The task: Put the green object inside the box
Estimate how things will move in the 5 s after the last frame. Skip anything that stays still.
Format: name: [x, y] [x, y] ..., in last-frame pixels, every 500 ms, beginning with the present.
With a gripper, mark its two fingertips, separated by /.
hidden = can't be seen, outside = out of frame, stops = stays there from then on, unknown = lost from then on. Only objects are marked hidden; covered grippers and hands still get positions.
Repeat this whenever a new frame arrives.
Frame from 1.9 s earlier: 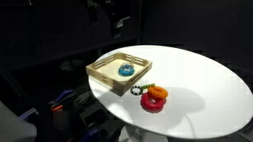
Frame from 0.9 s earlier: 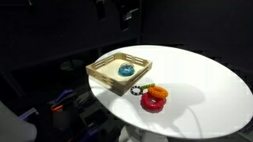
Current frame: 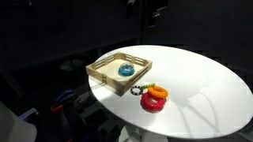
gripper: [151, 27]/[131, 21] [159, 46]/[140, 39] [166, 61]/[146, 54] [165, 63]/[146, 56] [161, 69]/[143, 61] [158, 77]/[142, 70] [160, 82]/[144, 75] [160, 86]/[145, 79] [160, 90]/[148, 84] [159, 90]/[149, 86] [157, 89]/[151, 87]

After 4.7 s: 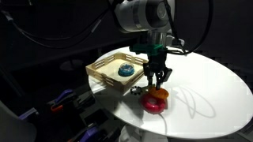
green ring: [149, 88] [149, 90] [151, 87] [150, 79] [145, 71] [141, 63] [133, 62] [129, 63] [125, 64] stops
gripper: [158, 90]/[150, 86] [155, 88]/[153, 87] [157, 87]/[154, 86] [160, 80]/[157, 79] [156, 69]/[154, 67] [145, 64]/[143, 62] [138, 63]/[136, 61] [133, 64]/[131, 62] [129, 65]/[127, 63] stops

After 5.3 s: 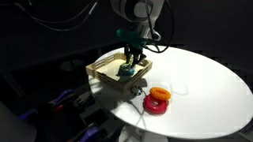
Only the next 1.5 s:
green ring: [125, 65] [120, 69] [118, 70] [118, 70]
gripper: [131, 67]/[127, 64] [138, 70]/[127, 62] [146, 72]/[133, 64] [158, 67]/[142, 61]

